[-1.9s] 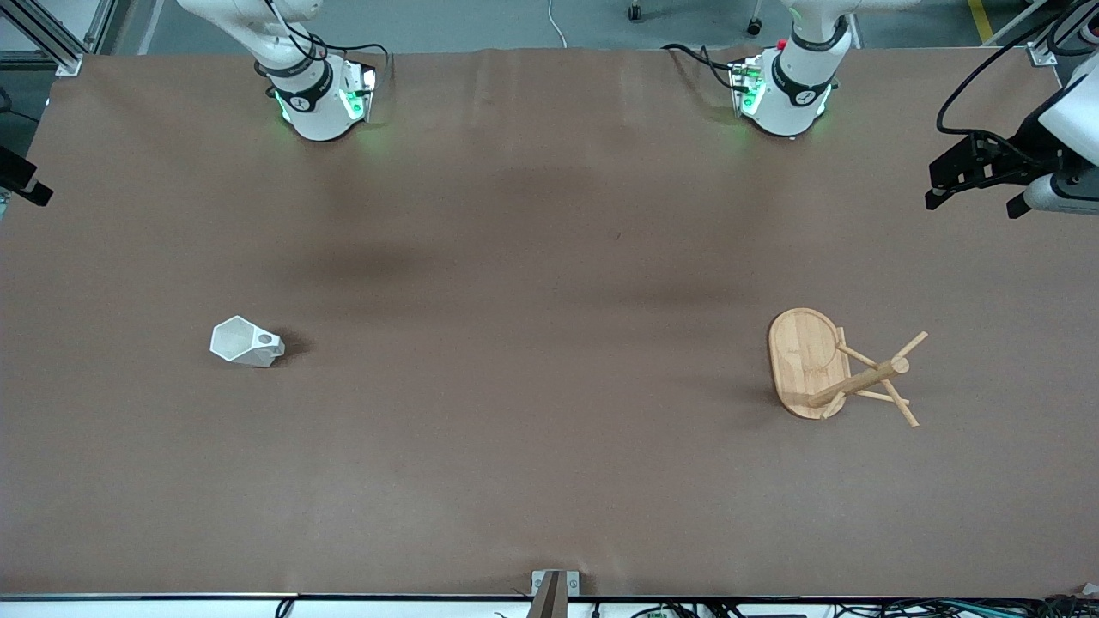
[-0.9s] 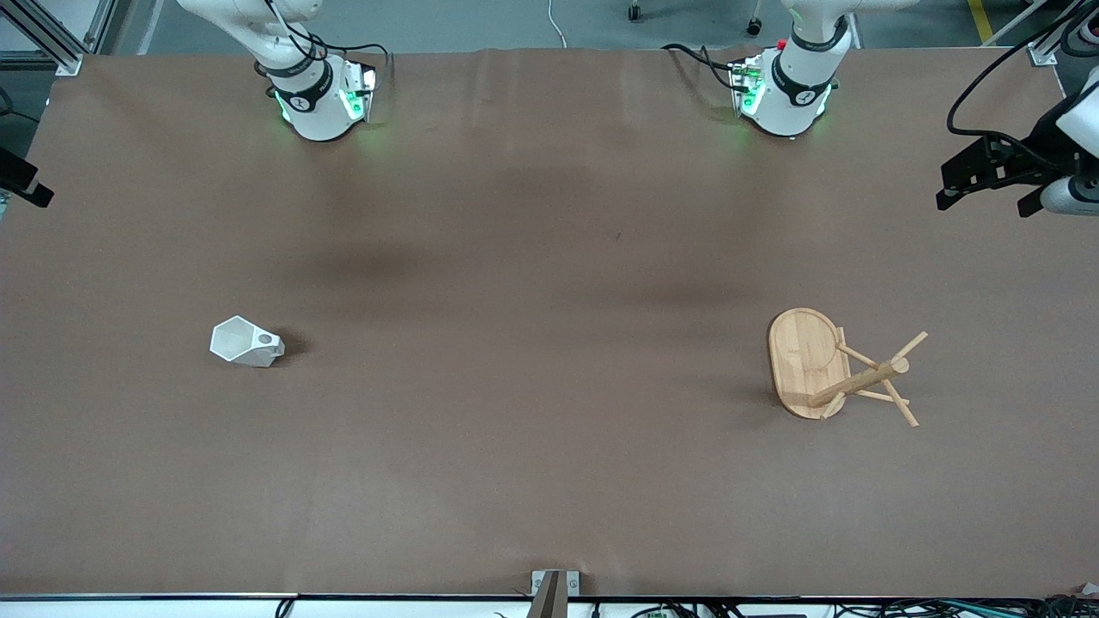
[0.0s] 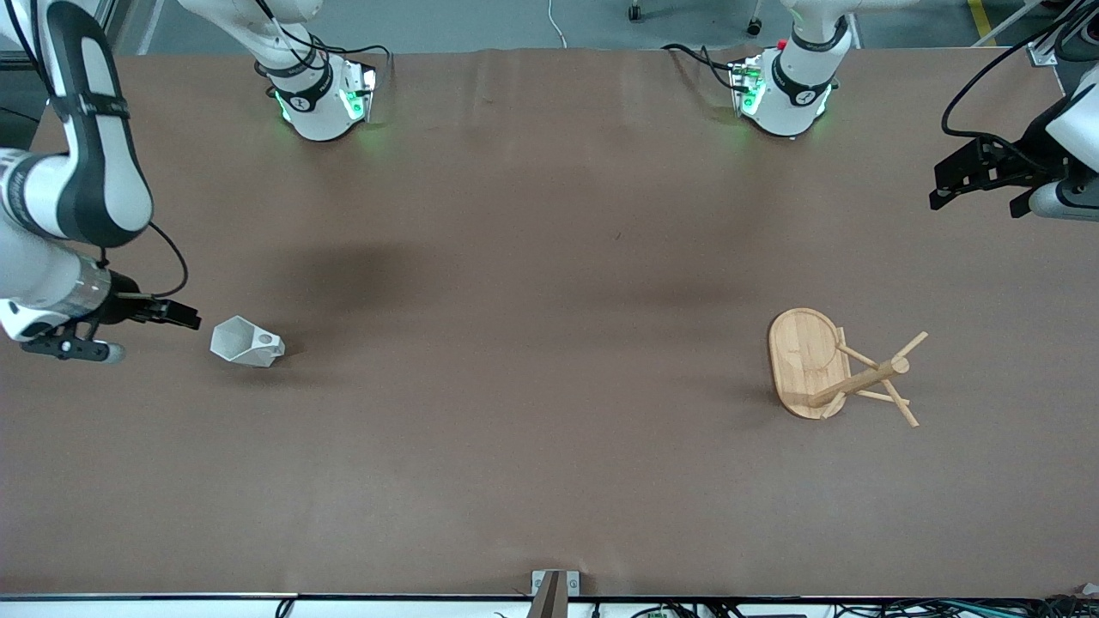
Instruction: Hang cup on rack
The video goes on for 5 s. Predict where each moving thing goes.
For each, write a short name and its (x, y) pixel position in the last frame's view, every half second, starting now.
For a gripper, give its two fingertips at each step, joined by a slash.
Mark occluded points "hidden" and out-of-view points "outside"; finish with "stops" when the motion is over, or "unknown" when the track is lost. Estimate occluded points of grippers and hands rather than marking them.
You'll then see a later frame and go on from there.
white faceted cup: (246, 342) (246, 342) (246, 342) (246, 342) (247, 340) (223, 325) (276, 321) (376, 311) (480, 300) (518, 275) (550, 249)
robot's left gripper: (934, 204)/(1008, 211) (934, 204)/(1008, 211) (934, 204)/(1008, 211) (933, 203)/(1007, 210) (933, 203)/(1007, 210) (933, 203)/(1007, 210) (930, 202)/(1004, 210) (847, 190)/(919, 209) (702, 142)/(762, 178) (608, 105)/(654, 152) (582, 142)/(609, 196)
robot's right gripper: (142, 315)/(191, 322) (178, 337)/(221, 339) (200, 340)/(235, 339) (215, 340)/(231, 339) (224, 341)/(226, 341) (203, 325)/(206, 325) (257, 320)/(259, 320) (345, 310)/(346, 310) (471, 298)/(472, 298) (528, 267)/(528, 266) (544, 246)/(545, 246)

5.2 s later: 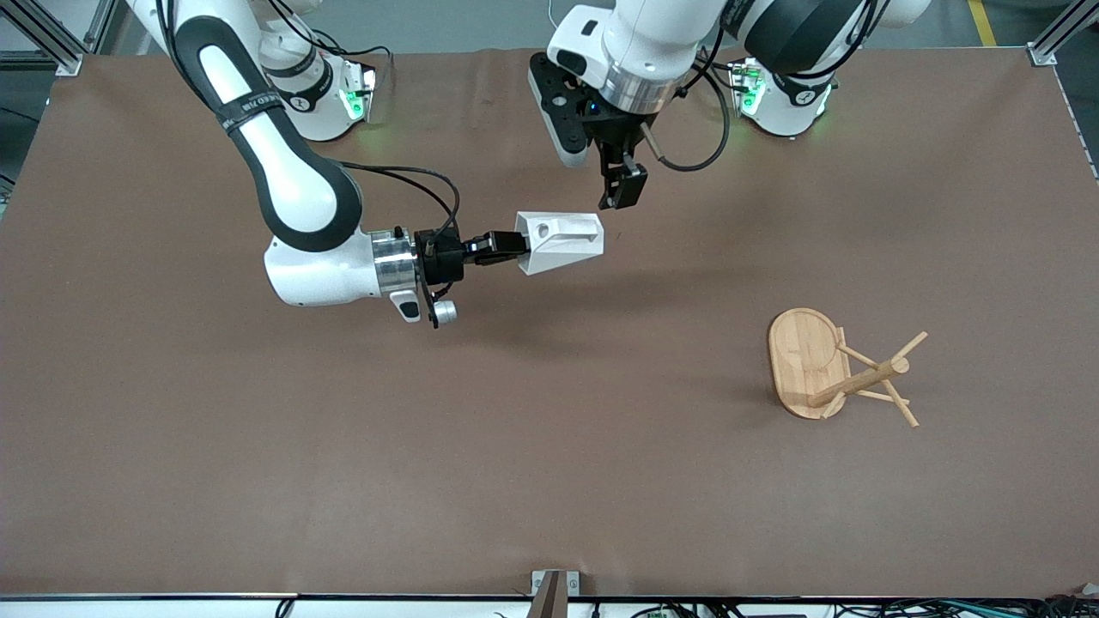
white faceted cup: (560, 240) (560, 228) (565, 218) (570, 205) (572, 203) (572, 203) (577, 205) (599, 225) (652, 266) (723, 305) (748, 315)
robot's left gripper: (582, 149)/(605, 204) (587, 163)/(600, 222) (595, 172)/(607, 233) (590, 169)/(601, 229) (587, 170)/(597, 225) (588, 177)/(597, 223) (590, 177)/(599, 223) (614, 195)/(627, 241) (665, 237)/(694, 277) (712, 267)/(755, 294) (734, 281)/(780, 297)
robot's right gripper: (548, 241)/(549, 240) (549, 229)/(550, 229) (555, 220)/(555, 219) (566, 206)/(567, 205) (570, 205)/(570, 204) (570, 204)/(571, 203) (559, 210)/(565, 201) (530, 231)/(540, 216) (396, 283)/(421, 274) (182, 305)/(229, 303) (67, 273)/(130, 274)

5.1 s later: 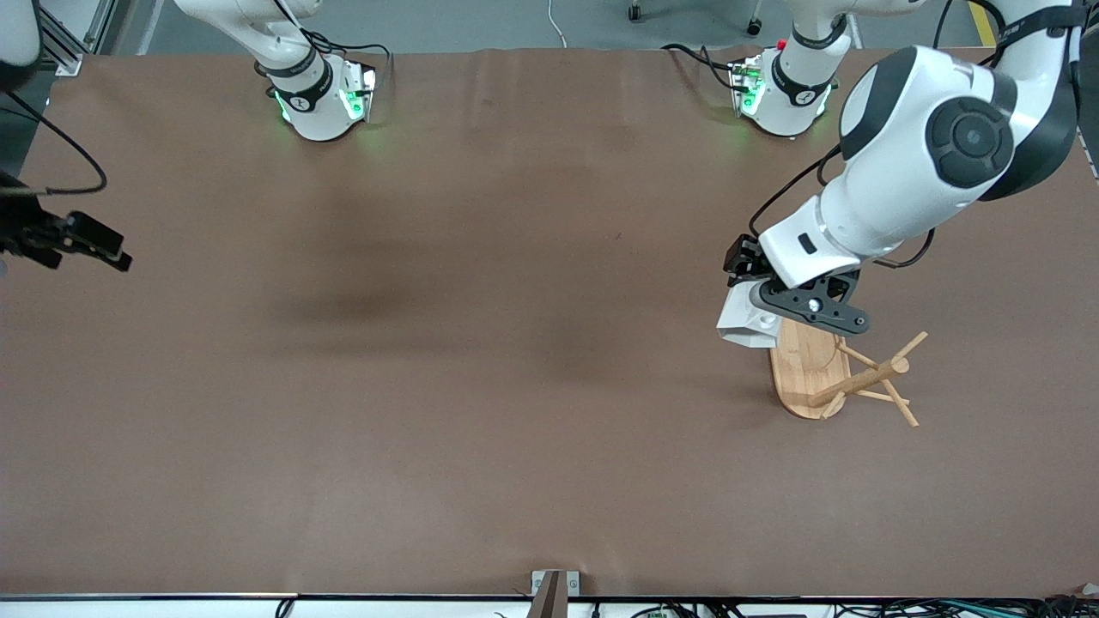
white faceted cup: (750, 316) (781, 324) (791, 330) (801, 337) (809, 346) (816, 353) (825, 358) (832, 363) (835, 367) (839, 372) (841, 374)
robot's left gripper: (734, 281)/(779, 297) (769, 291)/(810, 311) (784, 297)/(823, 320) (796, 302)/(833, 325) (798, 314)/(836, 336) (806, 321)/(844, 343) (818, 328)/(855, 351) (827, 331)/(865, 353) (826, 332)/(875, 360) (843, 326)/(902, 346) (916, 288)/(987, 306)
robot's right gripper: (61, 264)/(125, 266) outside/(70, 206) outside/(49, 207) stops

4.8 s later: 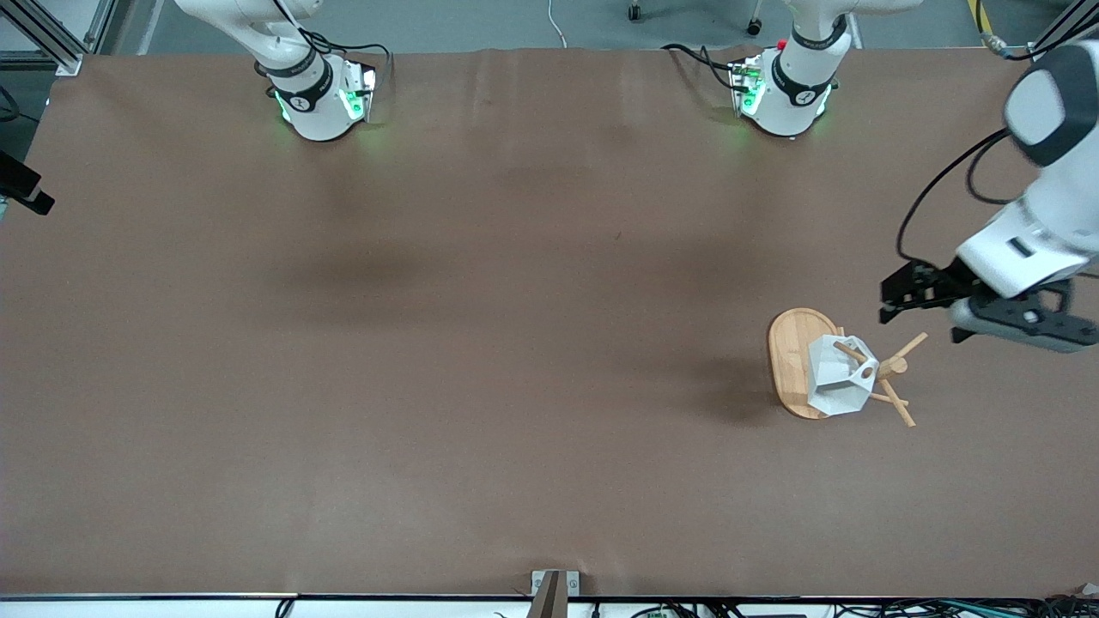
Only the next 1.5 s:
robot's left gripper: (886, 318)/(953, 335) (922, 240)/(994, 253) (907, 188)/(985, 195) (927, 173)/(1005, 178)

